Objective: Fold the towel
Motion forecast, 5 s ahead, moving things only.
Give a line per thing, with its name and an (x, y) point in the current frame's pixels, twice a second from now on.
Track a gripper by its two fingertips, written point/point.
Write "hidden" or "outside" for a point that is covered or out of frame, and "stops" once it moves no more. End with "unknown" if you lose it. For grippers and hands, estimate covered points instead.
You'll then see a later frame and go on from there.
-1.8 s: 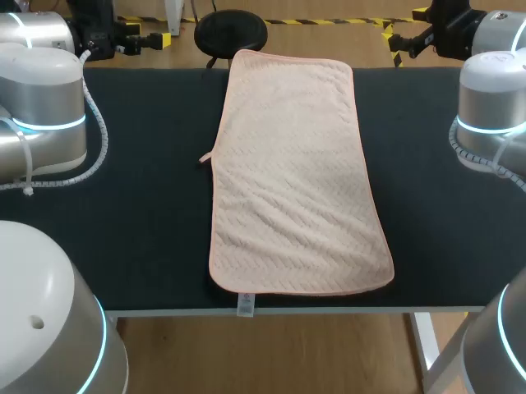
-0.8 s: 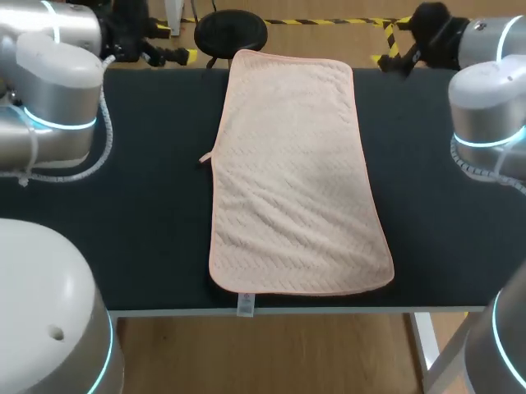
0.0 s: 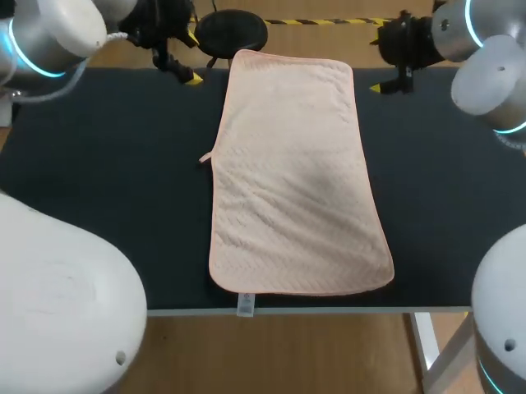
robot's left gripper: (198, 47)/(201, 80) (220, 67)/(212, 102) (236, 95)/(234, 128) (239, 107)/(239, 140) (238, 107)/(238, 140) (238, 119)/(239, 149) (237, 123)/(237, 151) (236, 133)/(237, 160) (238, 137)/(238, 163) (239, 140)/(239, 159) (241, 143)/(241, 144)
robot's right gripper: (370, 88)/(368, 49) (368, 115)/(362, 80) (366, 134)/(364, 102) (360, 148)/(360, 116) (360, 147)/(357, 115) (350, 157)/(352, 127) (352, 157)/(355, 129) (351, 161)/(354, 134) (350, 164)/(352, 137) (350, 160)/(350, 145) (351, 150)/(351, 150)

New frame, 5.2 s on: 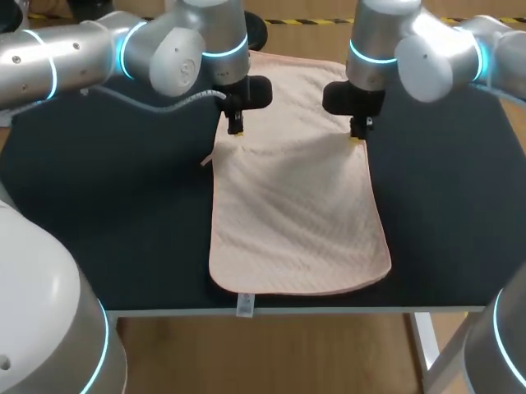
pink towel: (295, 174) (296, 176) (296, 176) (295, 172) (294, 168) (290, 148) (281, 104) (272, 59) (271, 45) (280, 74) (279, 97)
robot's left gripper: (241, 136)/(241, 136) (232, 142)/(232, 153) (236, 138)/(236, 166) (238, 147)/(238, 160) (236, 143)/(236, 144) (234, 97)/(234, 98) (224, 25)/(224, 25) outside outside (222, 34)/(222, 34) (213, 58)/(213, 59)
robot's right gripper: (353, 143)/(353, 143) (355, 148)/(355, 147) (354, 146)/(354, 146) (355, 145)/(355, 145) (352, 143)/(352, 142) (354, 108)/(354, 107) (360, 43)/(360, 42) outside outside (347, 17)/(347, 16) (359, 65)/(359, 64)

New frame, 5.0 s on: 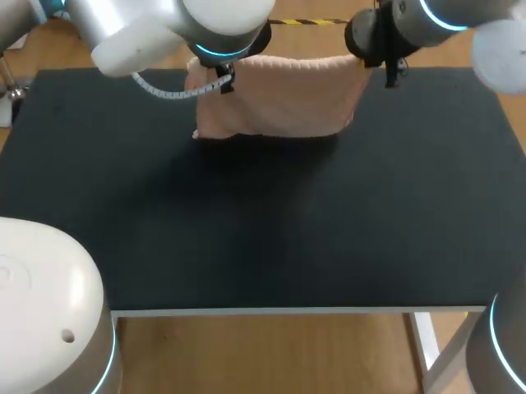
pink towel: (279, 97) (277, 132) (274, 151) stops
robot's left gripper: (213, 58)/(213, 59) (212, 100)/(212, 100) (220, 123)/(220, 123) (217, 128)/(218, 129) (211, 120)/(216, 134) (217, 100)/(218, 133) (194, 101)/(200, 134) (195, 100)/(195, 129) (199, 99)/(197, 127) stops
robot's right gripper: (359, 65)/(359, 64) (354, 110)/(354, 109) (339, 122)/(339, 121) (333, 124)/(333, 123) (336, 128)/(342, 112) (340, 134)/(345, 102) (341, 136)/(345, 103) (339, 137)/(343, 104) (338, 138)/(341, 104) (347, 113)/(359, 84) (358, 118)/(375, 103)

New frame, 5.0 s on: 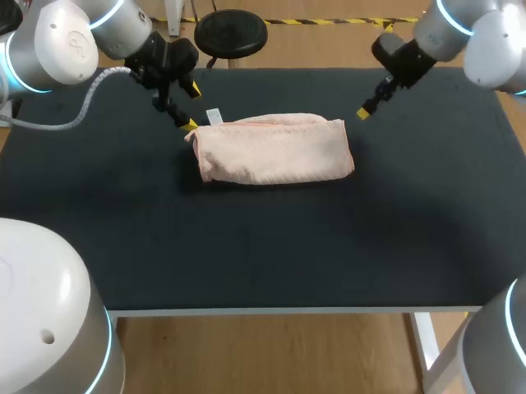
pink towel: (273, 150) (273, 150) (273, 150) (273, 150) (273, 150) (273, 150) (273, 150) (273, 150) (269, 147) (261, 142) (245, 143)
robot's right gripper: (358, 118)/(375, 103) (353, 108)/(370, 109) (358, 123)/(369, 135) (352, 130)/(364, 144) (343, 137)/(355, 152) (335, 139)/(347, 154) (325, 140)/(336, 156) (323, 145)/(331, 157) (323, 140)/(324, 141) (298, 116)/(298, 117) (256, 117)/(256, 117)

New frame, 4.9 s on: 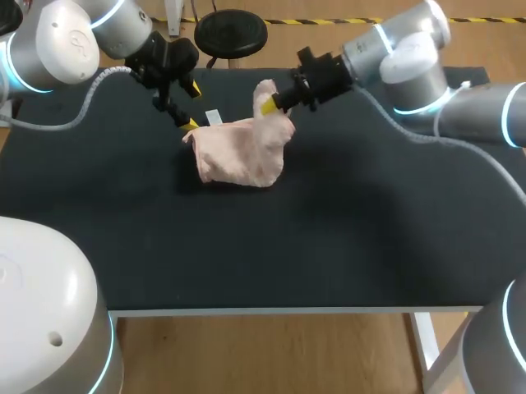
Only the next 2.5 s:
pink towel: (246, 143) (240, 146) (236, 145) stops
robot's right gripper: (262, 114)/(262, 115) (235, 132)/(236, 133) (223, 129)/(225, 133) (233, 99)/(234, 117) (248, 113)/(252, 129) (224, 151)/(226, 155)

